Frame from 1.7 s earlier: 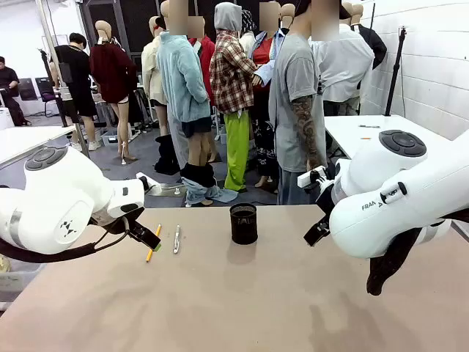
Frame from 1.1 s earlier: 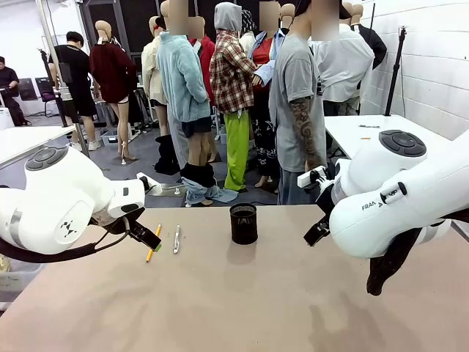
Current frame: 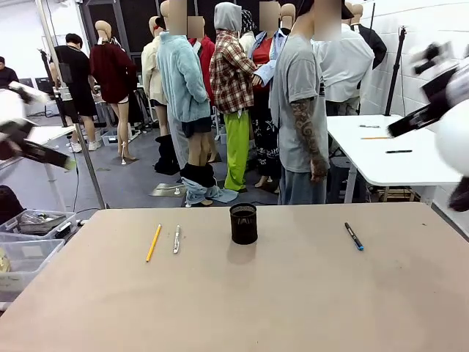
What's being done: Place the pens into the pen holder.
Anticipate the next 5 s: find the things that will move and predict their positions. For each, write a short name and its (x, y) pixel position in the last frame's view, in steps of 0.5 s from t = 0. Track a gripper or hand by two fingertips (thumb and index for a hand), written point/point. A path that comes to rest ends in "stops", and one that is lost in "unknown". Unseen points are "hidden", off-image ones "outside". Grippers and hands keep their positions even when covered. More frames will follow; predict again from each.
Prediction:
black pen with blue end: (354, 236) (354, 236) (354, 236) (354, 236) (354, 236) (354, 236) (354, 236) (354, 236) (354, 236) (355, 235) (337, 217)
hand on the left: (325, 177)/(321, 181) (363, 153)/(359, 160) (390, 141)/(388, 148) (402, 145)/(401, 151) (399, 145)/(399, 151) (381, 131)/(384, 136) (355, 114)/(358, 119) (352, 110)/(355, 115) (353, 116)/(356, 121) (374, 131)/(378, 136) (368, 130)/(372, 136)
robot's left gripper: (66, 165)/(36, 155) outside outside stops
robot's right gripper: (433, 114)/(396, 129) outside (448, 120)/(411, 139) (379, 210)/(355, 227) (376, 205)/(352, 223) (382, 203)/(356, 215) (367, 210)/(343, 218) (369, 226)/(344, 234) (367, 234)/(346, 240) (358, 235)/(350, 237) (352, 233)/(349, 234)

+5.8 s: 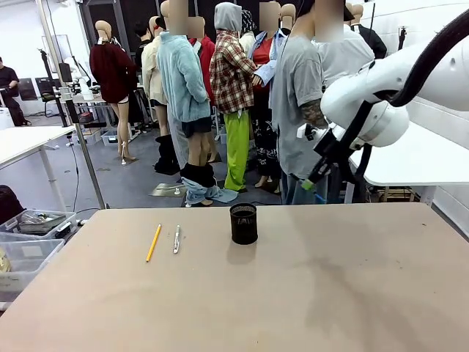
black pen with blue end: (308, 188) (282, 177) (255, 174) (239, 181) (238, 197) (239, 209) (240, 221) stops
short orange pencil: hidden hidden hidden hidden hidden hidden hidden hidden (359, 111) (346, 114) (324, 118)
grey and white pen: hidden hidden hidden (369, 126) (369, 126) (369, 126) (369, 126) hidden (365, 109) (354, 112) (325, 118)
hand on the left: (358, 130)/(361, 135) (348, 121)/(352, 127) (350, 116)/(353, 122) (369, 115)/(368, 123) (370, 121)/(372, 126) (371, 122)/(370, 127) (372, 122)/(368, 128) (367, 111)/(366, 117) (366, 107)/(365, 112) (353, 111)/(353, 117) (329, 114)/(332, 121)
hand on the right: outside outside outside outside outside outside outside outside outside (350, 109)/(357, 117) (328, 112)/(331, 122)
robot's left gripper: outside outside outside outside outside outside outside outside outside outside (0, 166)/outside
robot's right gripper: (307, 186)/(306, 188) (274, 173)/(274, 175) (250, 170)/(250, 172) (237, 181)/(237, 182) (235, 194)/(236, 195) (237, 200)/(238, 202) (252, 192)/(254, 197) (318, 182)/(315, 189) (390, 188)/(378, 194) (444, 197)/(425, 201) (444, 199)/(425, 203)

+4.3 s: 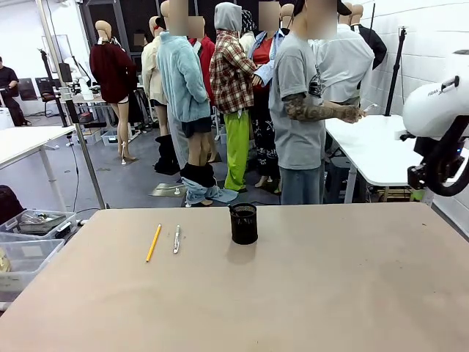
black pen: hidden hidden hidden (248, 139) (241, 122) (226, 122) (210, 127) (204, 131) (214, 131) (226, 131) (215, 132)
short orange pencil: (353, 114) (335, 116) (301, 125) (257, 137) (242, 123) (227, 123) (211, 128) (205, 131) (216, 132) (227, 132) (218, 134)
grey and white pen: (364, 111) (339, 114) (301, 126) (255, 136) (239, 122) (224, 122) (208, 127) (201, 131) (210, 130) (218, 127) (213, 131)
hand on the left: (361, 111)/(361, 116) (341, 111)/(343, 118) (304, 122)/(310, 128) (256, 131)/(262, 136) (241, 113)/(236, 120) (225, 112)/(218, 120) (208, 118)/(200, 125) (202, 121)/(194, 129) (214, 121)/(206, 129) (224, 120)/(217, 128) (213, 121)/(206, 130)
hand on the right: (356, 109)/(363, 114) (341, 110)/(347, 120) (297, 118)/(294, 126) (273, 137)/(276, 152) (321, 183)/(326, 191) (322, 195)/(327, 200) (308, 197)/(313, 203) (302, 200)/(307, 206) (310, 203)/(316, 210) (326, 202)/(331, 210) (307, 202)/(312, 210)
robot's left gripper: outside outside (72, 173)/(44, 164) (89, 174)/(61, 165) (122, 207)/(96, 202) (142, 224)/(115, 221) (149, 228)/(123, 226) (158, 225)/(132, 223) (165, 239)/(141, 236) (159, 241)/(145, 240) (155, 241)/(153, 240)
robot's right gripper: (436, 193)/(419, 198) (444, 200)/(425, 204) stops

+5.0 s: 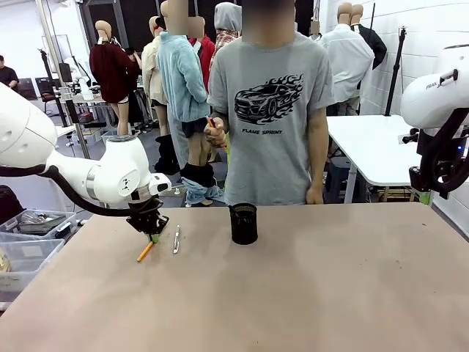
long yellow pencil: (152, 243) (164, 232) (171, 218) (159, 194) (151, 184) (144, 174) (154, 168) (195, 170) (228, 175) (241, 179) (248, 190)
black pen: (215, 132) (224, 152) (232, 174) (239, 198) (240, 208) (242, 217) (243, 222) stops
short orange pencil: (218, 134) (223, 154) (230, 175) (240, 197) (242, 206) (244, 214) (245, 219) stops
grey and white pen: (213, 131) (221, 150) (229, 171) (239, 196) (241, 205) (244, 215) (245, 221) stops
hand on the left: (213, 121)/(206, 130) (218, 140)/(213, 149) (225, 160)/(222, 169) (234, 182)/(230, 194) (222, 191)/(219, 201) (211, 199)/(209, 208) (202, 204)/(200, 211) (199, 203)/(197, 210) (205, 203)/(203, 210) (213, 203)/(211, 210) (219, 202)/(216, 210)
hand on the right: (307, 202)/(312, 210) (306, 202)/(311, 209) (305, 202)/(311, 208) (303, 202)/(308, 208) (296, 203)/(301, 210) (289, 203)/(294, 211) (284, 203)/(289, 210) (285, 202)/(290, 209) (289, 202)/(294, 209) (294, 202)/(299, 210) (297, 202)/(302, 210)
robot's left gripper: (155, 241)/(153, 240) (160, 239)/(158, 239) (181, 215)/(180, 215) (147, 196)/(147, 196) (87, 185)/(87, 184) (138, 168)/(138, 167) (147, 166)/(147, 166) (199, 171)/(200, 170) (231, 171)/(232, 171) (244, 176)/(244, 175) (253, 182)/(253, 181)

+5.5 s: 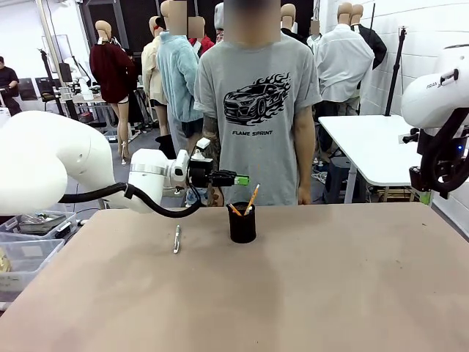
silver-white pen: (177, 239) (177, 239) (177, 239) (177, 239) (177, 239) (177, 239) (177, 239) (177, 239) (177, 240) (176, 232) (187, 204)
robot's left gripper: (248, 182)/(249, 179) (225, 169)/(227, 166) (188, 175)/(183, 172) (174, 205)/(162, 203) (173, 221)/(160, 218) (175, 224)/(160, 221) (182, 234)/(166, 231) (185, 237)/(169, 236) (181, 237)/(177, 237) (179, 236)/(176, 235) (185, 200)/(183, 200)

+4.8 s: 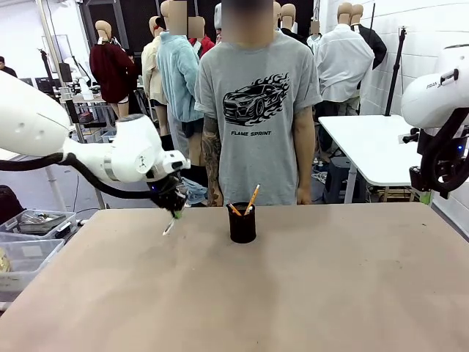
silver-white pen: (174, 219) (205, 181) (209, 178) (224, 177) (239, 176) (244, 181) (244, 199) (245, 213) stops
robot's left gripper: (179, 216)/(177, 216) (208, 180)/(206, 179) (212, 175)/(210, 174) (224, 165)/(223, 164) (243, 170)/(242, 169) (248, 178)/(248, 177) (248, 186)/(248, 185) (242, 184)/(242, 180) (201, 170)/(198, 167) (141, 193)/(127, 190) (121, 216)/(103, 215)

